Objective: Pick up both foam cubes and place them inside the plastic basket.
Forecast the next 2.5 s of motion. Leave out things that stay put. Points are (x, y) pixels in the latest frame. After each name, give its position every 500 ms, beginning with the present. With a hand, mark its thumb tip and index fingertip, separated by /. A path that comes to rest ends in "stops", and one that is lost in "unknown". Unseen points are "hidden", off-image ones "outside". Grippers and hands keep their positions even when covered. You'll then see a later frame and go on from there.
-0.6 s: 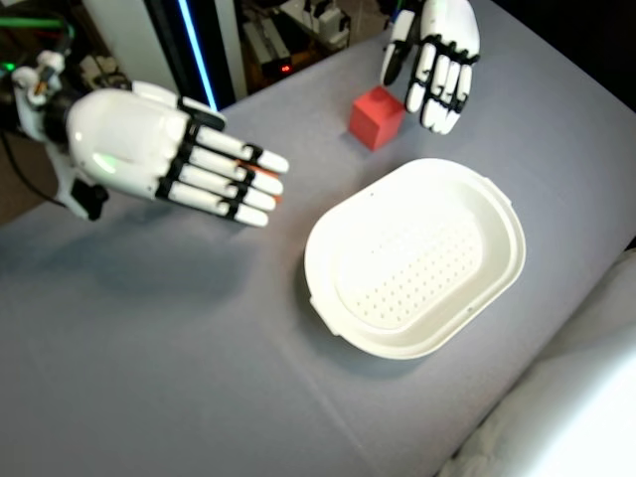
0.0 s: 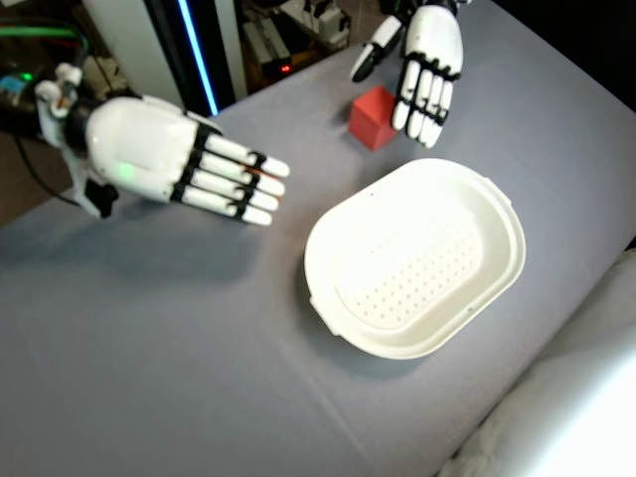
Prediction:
orange foam cube: (252, 180) (252, 180) (288, 167) (350, 210) (365, 240) (365, 240)
red foam cube: (376, 117) (378, 118) (405, 103) (457, 171) (471, 218) (471, 218)
left robot hand: (222, 135)/(288, 171) (226, 173)/(293, 205) (261, 152)/(317, 177) (327, 185)/(389, 221) (334, 159)/(410, 211) (289, 92)/(371, 125)
right robot hand: (354, 80)/(396, 128) (363, 96)/(383, 149) (390, 81)/(409, 129) (425, 144)/(469, 194) (411, 140)/(491, 185) (431, 84)/(529, 90)

